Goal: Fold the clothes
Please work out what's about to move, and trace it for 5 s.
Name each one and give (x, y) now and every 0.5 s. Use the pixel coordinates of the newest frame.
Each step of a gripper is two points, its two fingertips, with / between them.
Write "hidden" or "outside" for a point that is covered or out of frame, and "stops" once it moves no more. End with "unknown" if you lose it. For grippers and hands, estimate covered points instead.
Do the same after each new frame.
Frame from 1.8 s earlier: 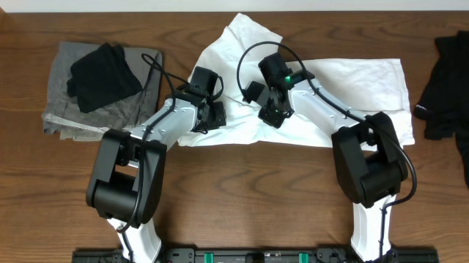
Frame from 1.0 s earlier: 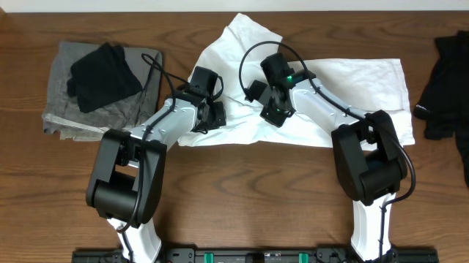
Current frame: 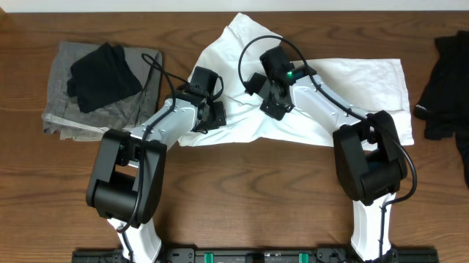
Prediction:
robot's right gripper: (271, 107)/(272, 105) (273, 106)/(274, 106) (273, 110)/(278, 104) (273, 114)/(277, 108) (273, 114)/(276, 109) (273, 115)/(275, 113) (275, 113)/(276, 112) (276, 110)/(276, 110) (276, 107)/(277, 105) (277, 106)/(279, 103) (277, 102)/(280, 98)

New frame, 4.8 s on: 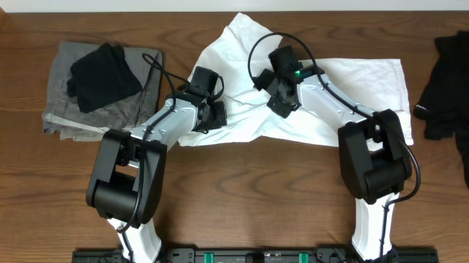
robot's right gripper: (278, 104)/(281, 101) (277, 101)/(281, 97) (281, 98)/(287, 91) (282, 98)/(287, 93) (282, 106)/(290, 97) (291, 100)/(299, 92) (289, 107)/(297, 99) (288, 108)/(294, 101) (293, 103)/(302, 95) (301, 99)/(310, 91) (304, 96)/(314, 89)

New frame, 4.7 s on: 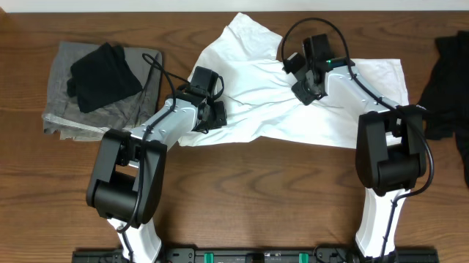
robot's right gripper: (300, 94)/(310, 86) (303, 94)/(315, 85) (305, 112)/(317, 104) (318, 105)/(333, 96) (314, 105)/(329, 97) (312, 111)/(325, 103) (315, 108)/(327, 101) (319, 100)/(332, 92) (321, 93)/(335, 84) (325, 113)/(340, 104) (336, 109)/(352, 101)

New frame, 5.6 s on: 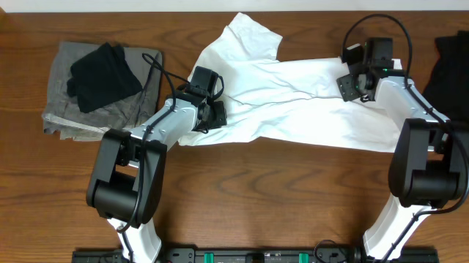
robot's left gripper: (214, 120)/(218, 119) (214, 120)/(218, 120) (214, 120)/(218, 119) (214, 120)/(218, 119) (214, 120)/(218, 119) (214, 120)/(218, 119) (212, 119)/(216, 118) (217, 15)/(225, 15) (223, 54)/(229, 54) (223, 70)/(228, 70) (220, 84)/(224, 84)
robot's right gripper: (343, 87)/(365, 78) (356, 101)/(373, 99) (360, 121)/(360, 121) (356, 118)/(356, 118) (360, 105)/(360, 105) (365, 95)/(366, 95) (383, 70)/(392, 71) (381, 59)/(401, 61) (378, 60)/(399, 63) stops

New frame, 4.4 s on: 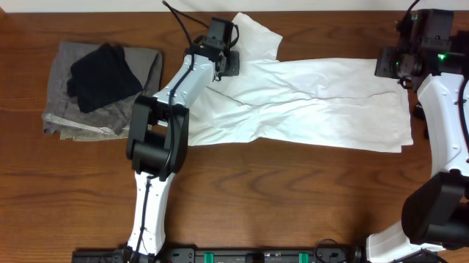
robot's left gripper: (224, 65)/(229, 65) (221, 82)/(224, 82) (223, 72)/(234, 73) (223, 3)/(240, 4) (228, 37)/(241, 40) (219, 45)/(231, 48) (218, 43)/(231, 46) (220, 27)/(234, 30) (220, 40)/(228, 41) stops
robot's right gripper: (379, 61)/(400, 63) (379, 62)/(401, 65) (377, 63)/(402, 66) (371, 60)/(397, 64) (363, 64)/(387, 67) (362, 66)/(385, 69) (361, 67)/(385, 70) (361, 69)/(385, 72) (363, 71)/(392, 75) (381, 74)/(408, 79) (382, 61)/(408, 64)

